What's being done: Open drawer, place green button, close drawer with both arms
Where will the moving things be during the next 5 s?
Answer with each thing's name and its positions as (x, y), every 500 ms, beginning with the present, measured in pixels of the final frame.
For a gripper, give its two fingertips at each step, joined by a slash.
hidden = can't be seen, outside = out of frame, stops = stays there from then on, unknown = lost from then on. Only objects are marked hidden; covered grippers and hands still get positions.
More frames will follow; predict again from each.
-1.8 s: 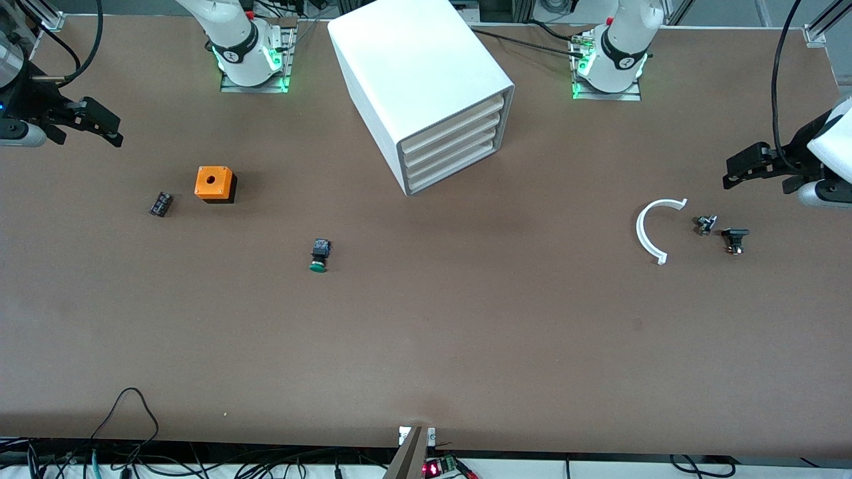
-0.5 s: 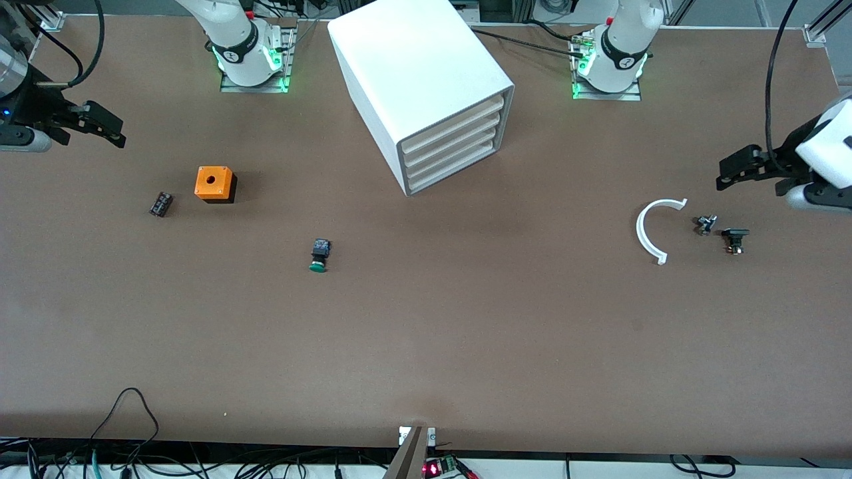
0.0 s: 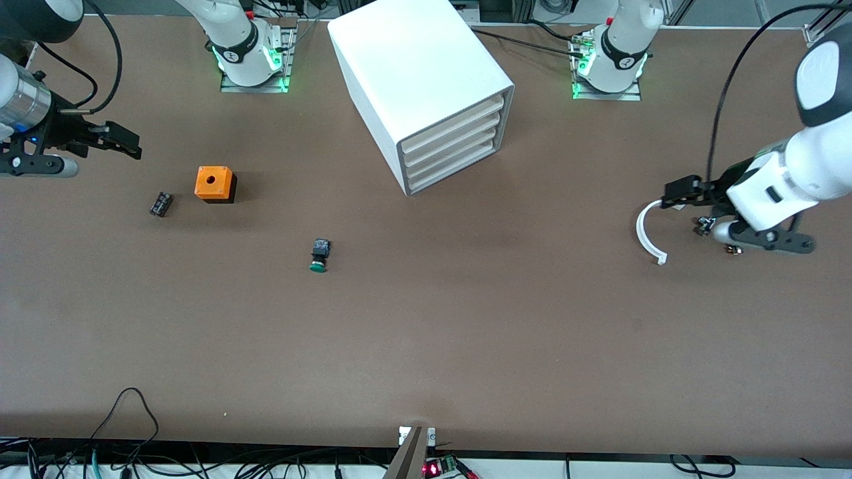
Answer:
white drawer: (433, 129) (433, 129) (433, 129) (433, 129) (433, 129) (433, 130) (445, 146) (466, 175) stops
robot's left gripper: (664, 203)/(710, 212) (608, 225)/(643, 231) (540, 227)/(569, 230) (483, 187)/(499, 191) (447, 148)/(465, 155) (452, 147)/(461, 150) (468, 171)/(473, 173) (490, 206)/(496, 208) (515, 234)/(533, 240) (554, 255)/(573, 258) (589, 254)/(611, 261)
robot's right gripper: (88, 153)/(137, 155) (124, 172)/(174, 168) (155, 194)/(203, 187) (211, 220)/(253, 216) (268, 237)/(306, 233) (281, 244)/(317, 243) (290, 251)/(324, 251) (296, 253)/(330, 253) (304, 251)/(333, 251) (312, 252)/(327, 252) (311, 260)/(326, 260)

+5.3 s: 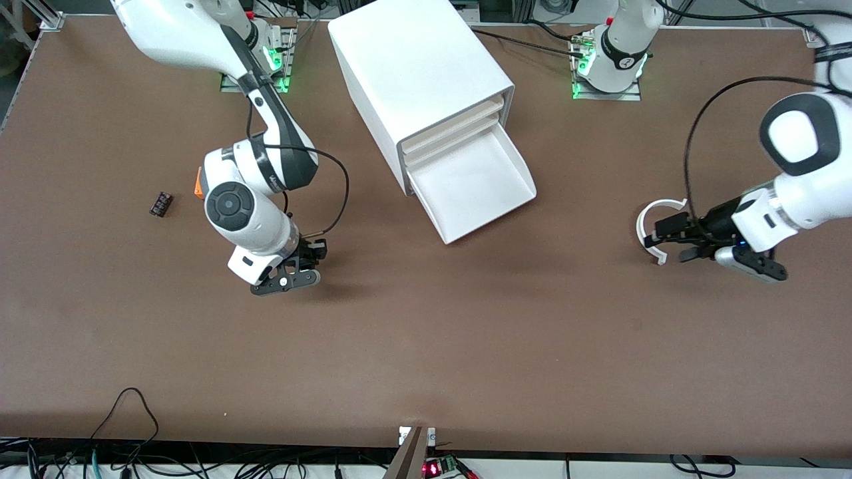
green push button: (314, 258) (340, 258) (380, 247) (440, 214) hidden hidden hidden (467, 177) stops
robot's left gripper: (644, 245)/(675, 258) (705, 218)/(752, 238) (738, 207)/(794, 226) (744, 206)/(801, 213) (742, 207)/(799, 210) (741, 207)/(799, 210) (741, 207)/(799, 210) (741, 207)/(799, 210) (741, 207)/(798, 210) (727, 215)/(783, 220) (643, 244)/(690, 244)
robot's right gripper: (297, 265)/(314, 261) (318, 260)/(334, 251) (363, 254)/(374, 238) (430, 230)/(431, 213) (448, 198)/(445, 182) (453, 189)/(449, 174) (458, 191)/(453, 176) (461, 186)/(456, 172) (463, 189)/(459, 169) (460, 204)/(461, 169) (383, 245)/(413, 212)

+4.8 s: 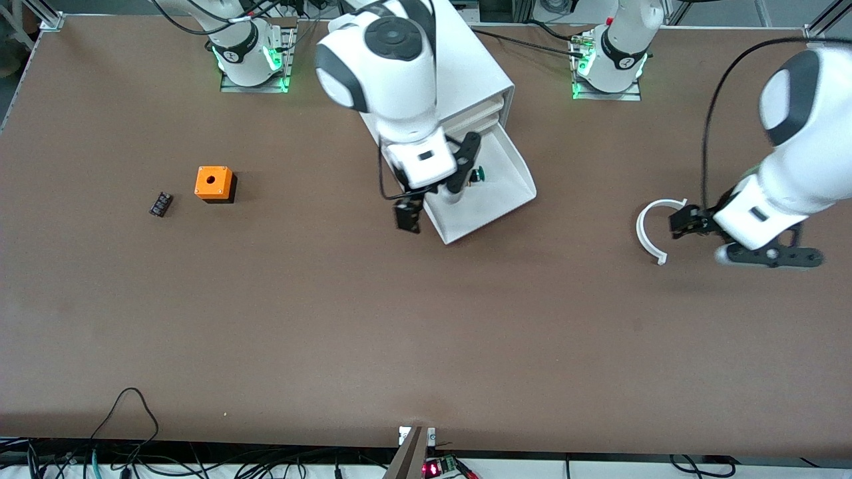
green push button: (467, 177) (467, 177) (467, 177) (465, 174) (457, 162) hidden hidden hidden hidden hidden hidden
white drawer: (469, 180) (469, 180) (469, 180) (466, 177) (454, 160) (439, 138) (436, 134) stops
robot's left gripper: (679, 233)/(730, 236) (585, 257)/(625, 251) (525, 252)/(558, 240) (493, 229)/(524, 217) (472, 206)/(502, 193) (458, 186)/(489, 175) (447, 169)/(479, 160) (445, 167)/(476, 156) (453, 192)/(484, 178) (542, 234)/(571, 212) (661, 214)/(702, 206)
robot's right gripper: (417, 230)/(433, 194) (321, 258)/(367, 240) (193, 219)/(245, 224) (106, 198)/(156, 214) (50, 157)/(101, 168) (49, 133)/(102, 140) (56, 144)/(109, 147) (58, 147)/(110, 150) (52, 147)/(105, 150) (35, 144)/(90, 148) (37, 139)/(93, 143)

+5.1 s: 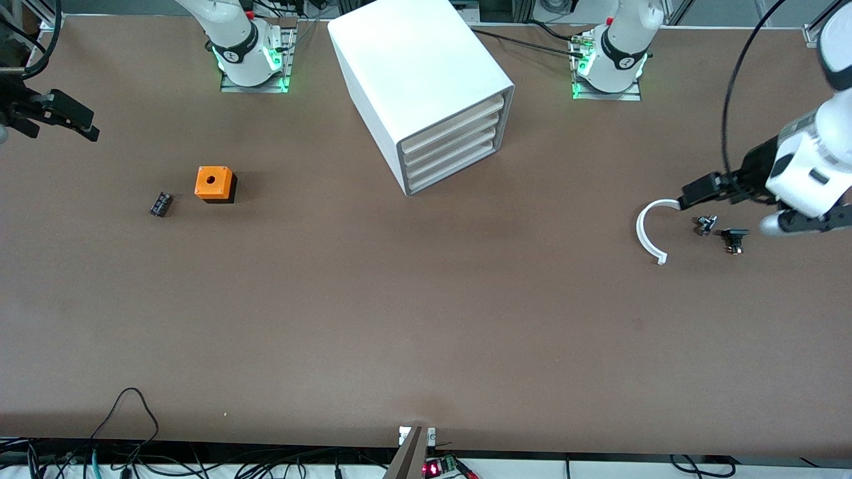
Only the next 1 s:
robot's left gripper: (683, 203)/(730, 198) (727, 181)/(784, 181) (748, 183)/(803, 182)

